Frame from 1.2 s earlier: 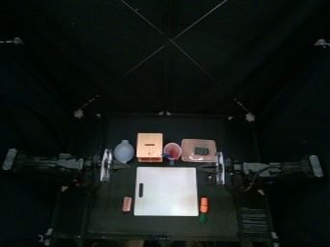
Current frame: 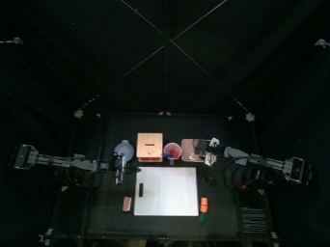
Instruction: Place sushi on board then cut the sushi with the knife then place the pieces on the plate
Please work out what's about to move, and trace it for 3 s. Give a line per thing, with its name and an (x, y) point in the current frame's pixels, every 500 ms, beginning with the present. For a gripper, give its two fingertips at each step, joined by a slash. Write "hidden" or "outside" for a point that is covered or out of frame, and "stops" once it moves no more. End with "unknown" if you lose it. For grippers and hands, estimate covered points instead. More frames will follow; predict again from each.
dark green sushi roll: (202, 151) (202, 151) (202, 151) (202, 150) (201, 153) (197, 166) (193, 182)
right gripper: (193, 140)/(190, 157) (195, 142)/(193, 158) (198, 144)/(196, 157) (201, 146)/(198, 155) (203, 150)/(199, 155) (200, 164)/(194, 167) (196, 180)/(189, 182)

